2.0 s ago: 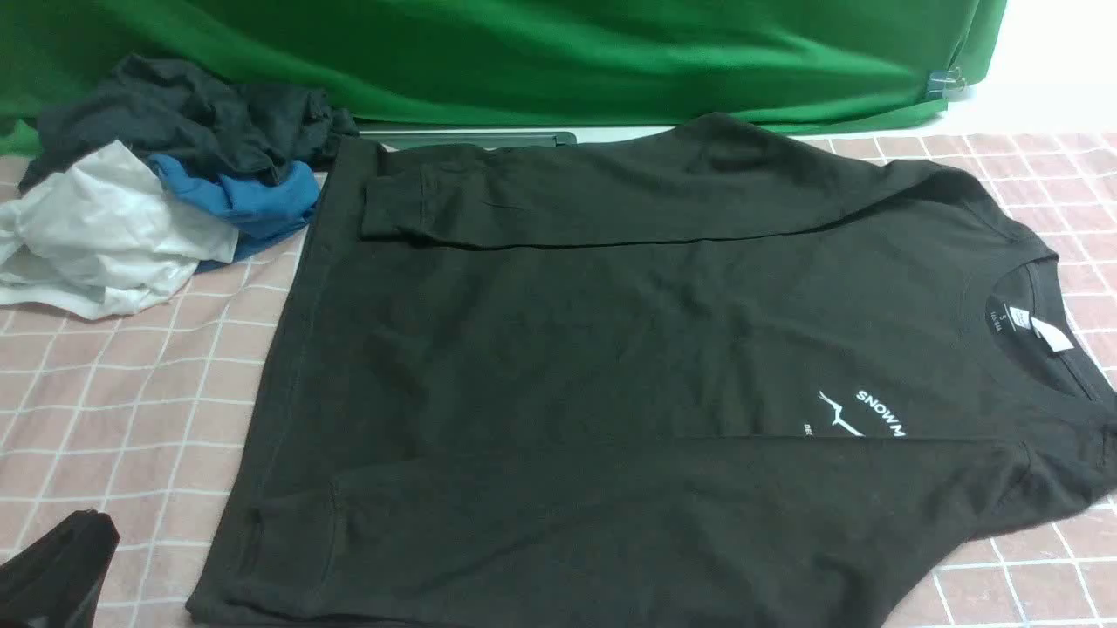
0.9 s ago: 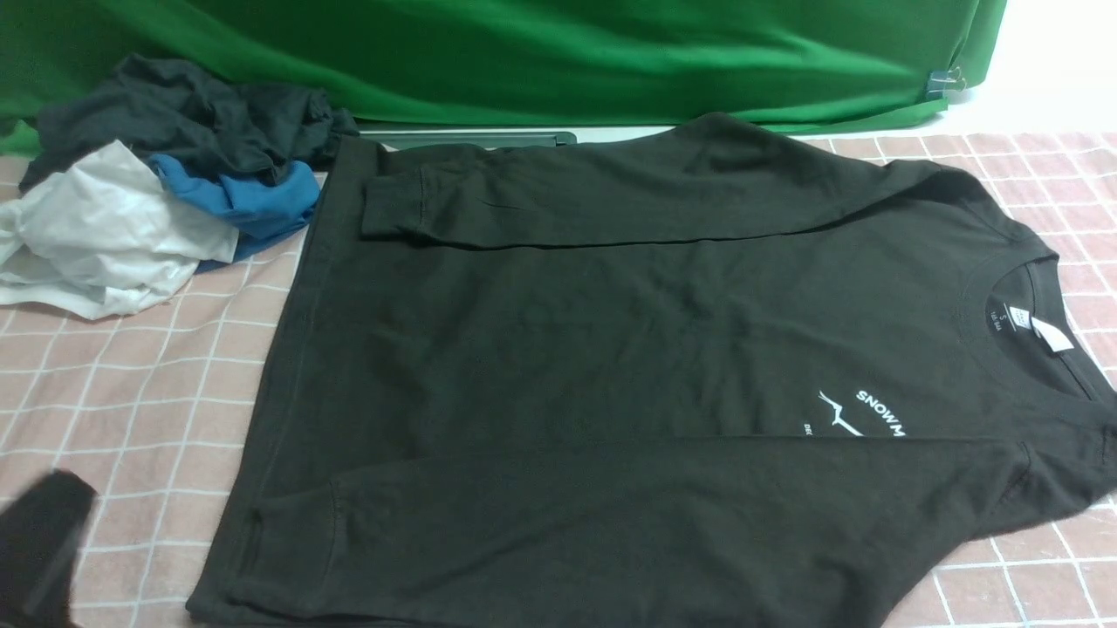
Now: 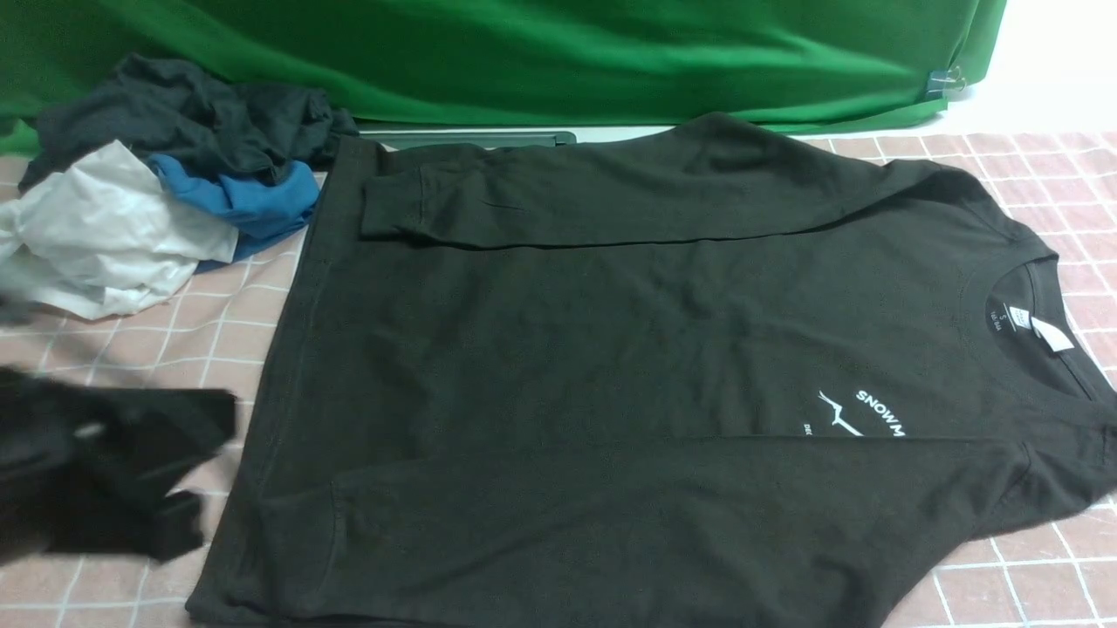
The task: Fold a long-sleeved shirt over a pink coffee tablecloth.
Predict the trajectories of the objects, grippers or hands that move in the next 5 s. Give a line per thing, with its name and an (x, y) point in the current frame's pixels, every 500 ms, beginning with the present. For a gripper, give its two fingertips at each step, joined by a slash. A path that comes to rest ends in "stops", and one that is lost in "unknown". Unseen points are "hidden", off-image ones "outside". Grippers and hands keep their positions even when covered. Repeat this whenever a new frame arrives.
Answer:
robot's left gripper: (218, 414)/(221, 415) (297, 419)/(300, 420) (369, 472)/(372, 474) (345, 512)/(347, 514) (323, 531)/(327, 534) (331, 437)/(359, 473) (345, 481)/(357, 500) (361, 442)/(363, 446) (359, 306)/(362, 309) (377, 285)/(380, 289) (368, 258)/(384, 274)

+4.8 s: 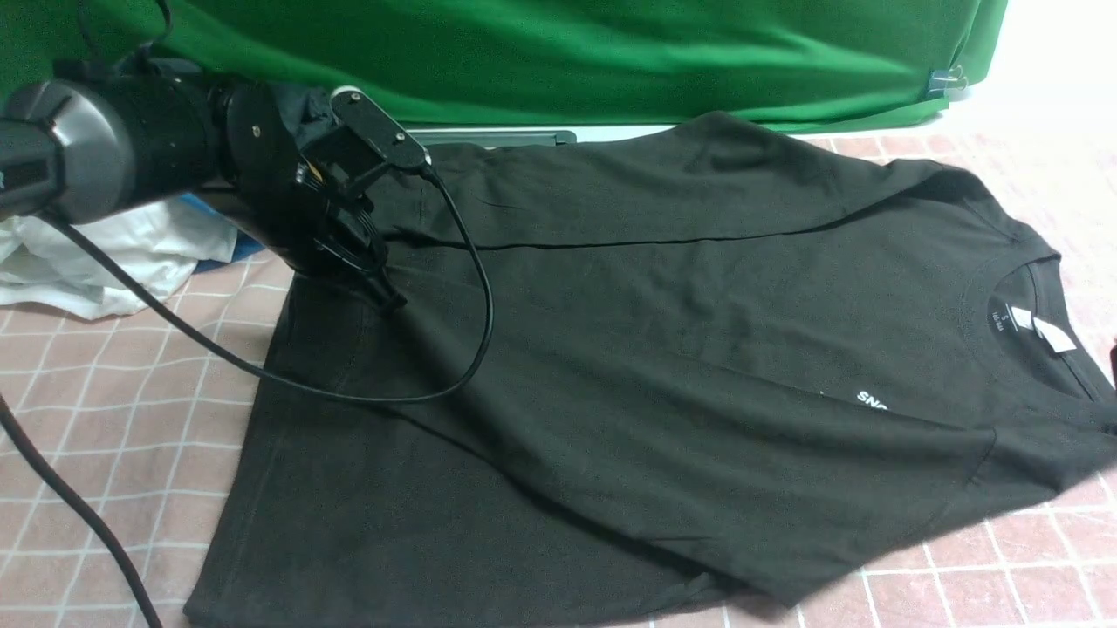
robot's left gripper: (371, 275)/(375, 279) (342, 226)/(397, 266) (389, 213)/(392, 219) (399, 209)/(413, 258) (414, 209)/(416, 216) (395, 226)/(396, 230) (362, 287)/(362, 292) (355, 335)/(361, 356) (342, 379)/(363, 444) (245, 594)/outside (261, 575)/outside
robot's right gripper: outside outside outside (1103, 305)/outside (1087, 312)/outside (1076, 329)/outside (1077, 332)/outside (1037, 368)/(1076, 336) (1052, 403)/(1090, 371) (1032, 431)/(1066, 395) (1009, 446)/(1042, 411)

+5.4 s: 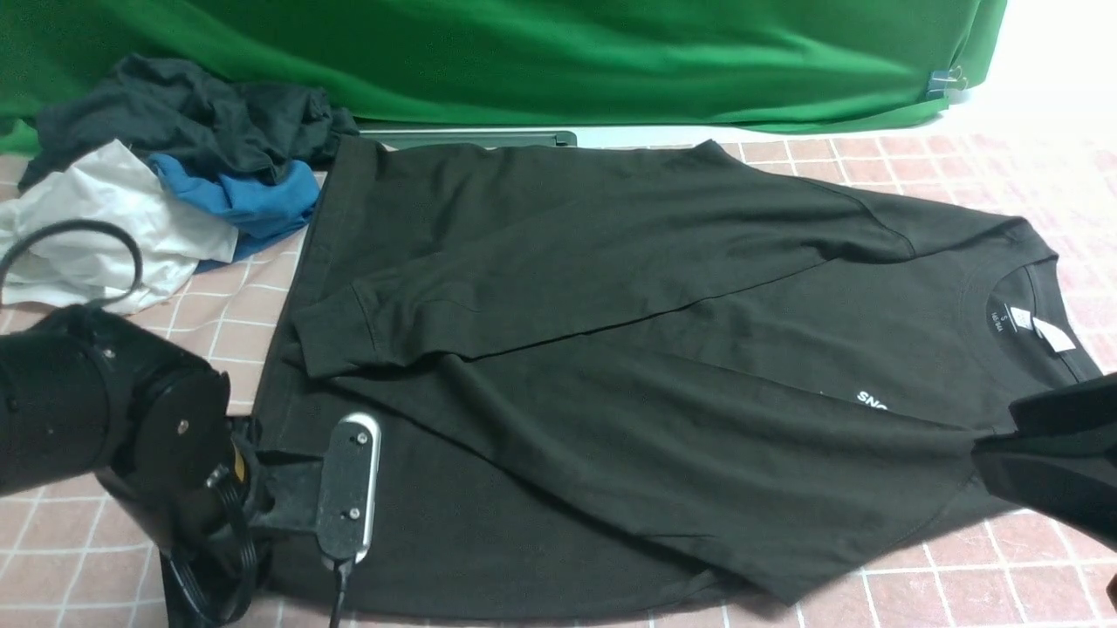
black long-sleeved shirt: (639, 380) (649, 373) (654, 369) (654, 367) (661, 369) (673, 373) (684, 377) (689, 345) (691, 320) stops
robot's left gripper: (255, 574)/(253, 583) (259, 511)/(259, 515) (259, 490)/(260, 495) (270, 466)/(272, 471) (270, 466)/(272, 471) (240, 479)/(242, 483) (272, 378)/(275, 381) (336, 238)/(339, 240) (366, 203)/(368, 206) (368, 164)/(390, 185) (392, 152)/(400, 156)
robot's right gripper: (999, 462)/(1030, 427) (963, 472)/(993, 434) (957, 476)/(980, 437) (944, 539)/(940, 475) (953, 506)/(953, 489) (1055, 594)/(1057, 588) (1007, 442)/(1011, 438) (966, 291)/(970, 289) (924, 260)/(928, 258) (895, 255)/(941, 236) (764, 293)/(766, 292)

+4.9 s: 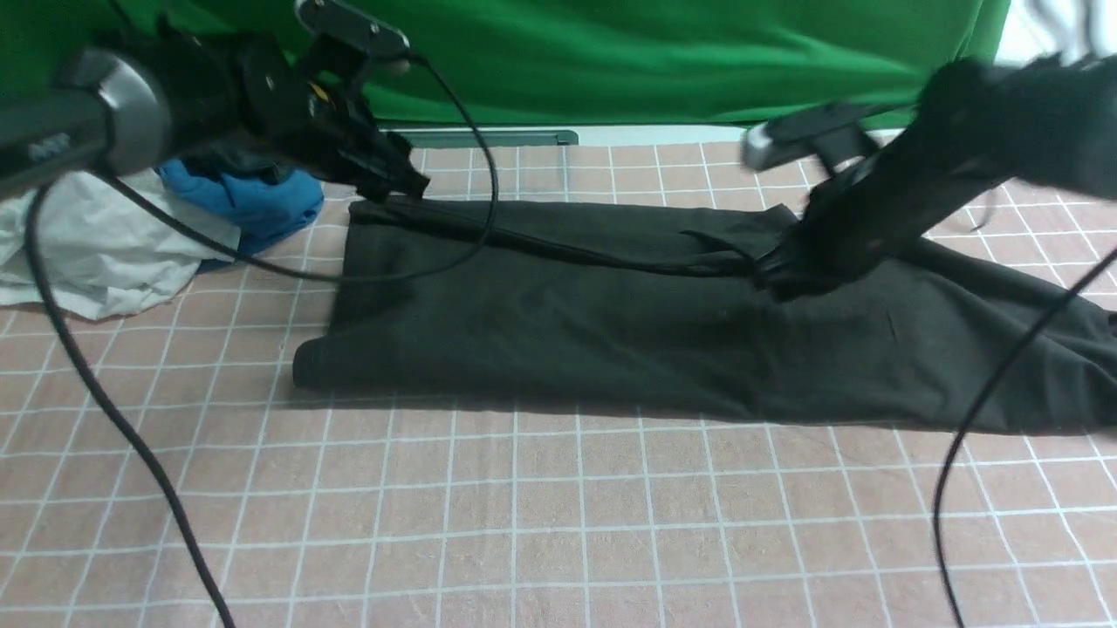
robot's left gripper: (369, 154)/(405, 174) (433, 140)/(435, 141) (400, 214)/(402, 216) (366, 316)/(368, 317) (292, 382)/(295, 384) (294, 349)/(297, 351) stops
robot's right gripper: (783, 291)/(788, 289) (781, 200)/(783, 199) (870, 129)/(879, 127) (682, 207)/(690, 204) (885, 104)/(897, 102) (1073, 286)/outside (1041, 334)/(1099, 339) (1065, 302)/outside (1082, 302)/(1109, 305) (1100, 287)/(1102, 288) (1072, 304)/outside

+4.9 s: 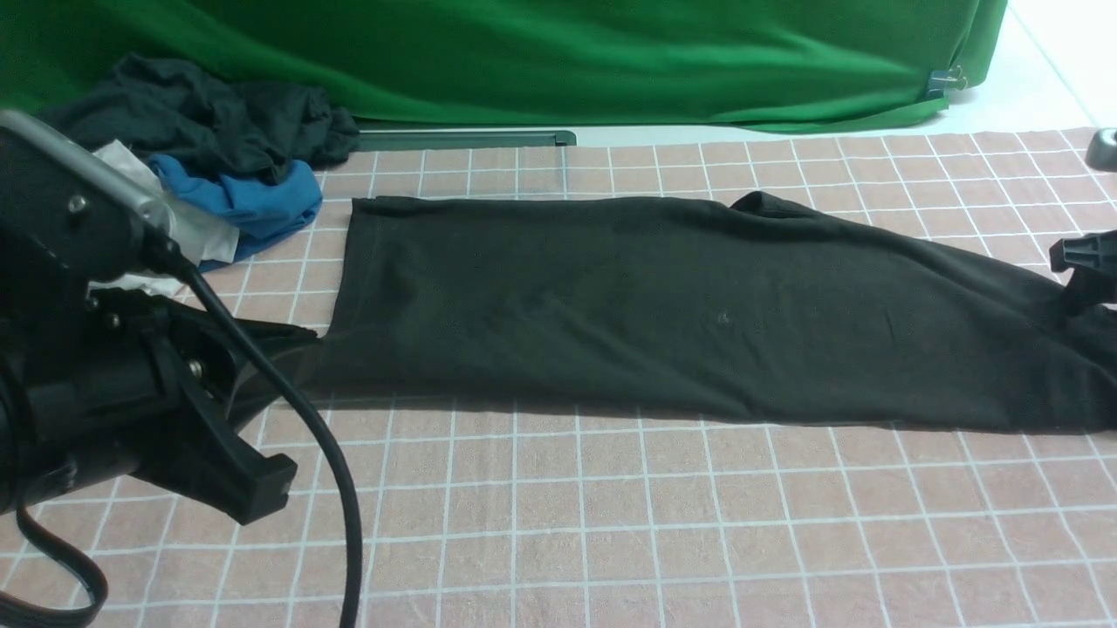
black long-sleeved shirt: (691, 312) (691, 312) (703, 310) (703, 310) (703, 310) (732, 312) (762, 310) (716, 303) (651, 302) (620, 302) (604, 309)
robot's left gripper: (297, 351)/(300, 353) (297, 351)/(300, 353) (297, 348)/(300, 349) (297, 348)/(300, 350) (299, 347)/(301, 349) (300, 342)/(302, 344) (321, 261)/(323, 263) (317, 238)/(320, 240) stops
robot's right gripper: (1074, 303)/outside (1069, 322)/(1105, 326) (1102, 283)/(1110, 283) (1088, 277)/outside (1100, 336)/outside outside outside (837, 77)/(845, 78) (567, 118)/(575, 118) (474, 176)/(482, 176) (407, 154)/(455, 165)

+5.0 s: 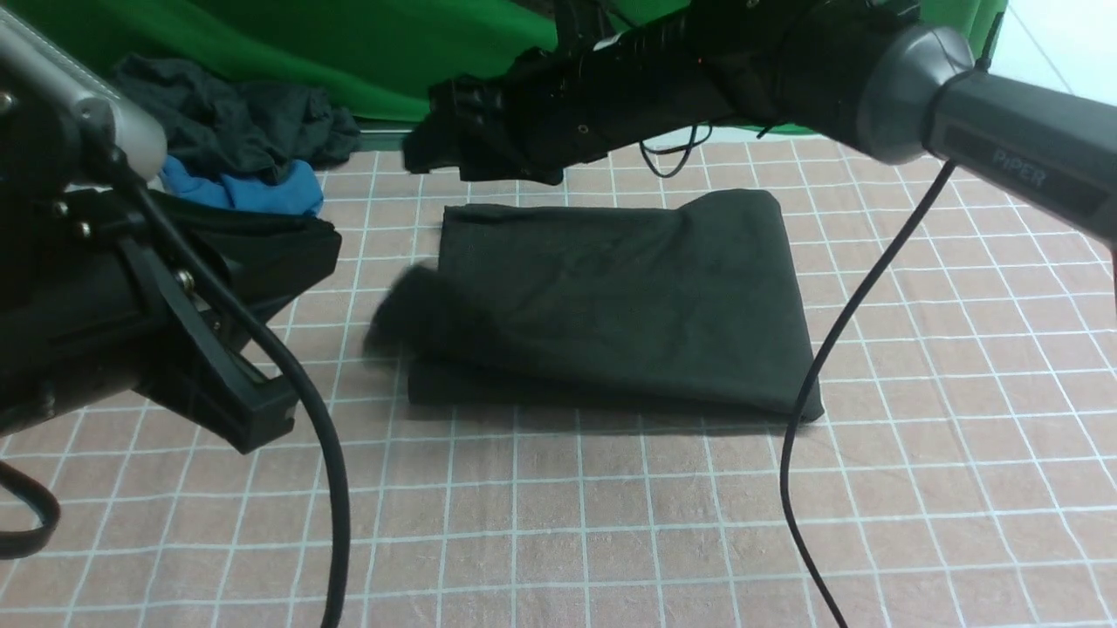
robot's left gripper: (316, 245)/(319, 247) (360, 262)/(363, 263) (466, 351)/(467, 352) (429, 329)/(431, 331) (157, 123)/(161, 125) (30, 362)/(34, 364) (90, 416)/(94, 418) stops
robot's right gripper: (407, 154)/(455, 165) (670, 108)/(679, 106) (763, 326)/(765, 325) (767, 301)/(770, 301) (888, 137)/(892, 136) (1090, 296)/(1094, 295) outside outside outside outside outside

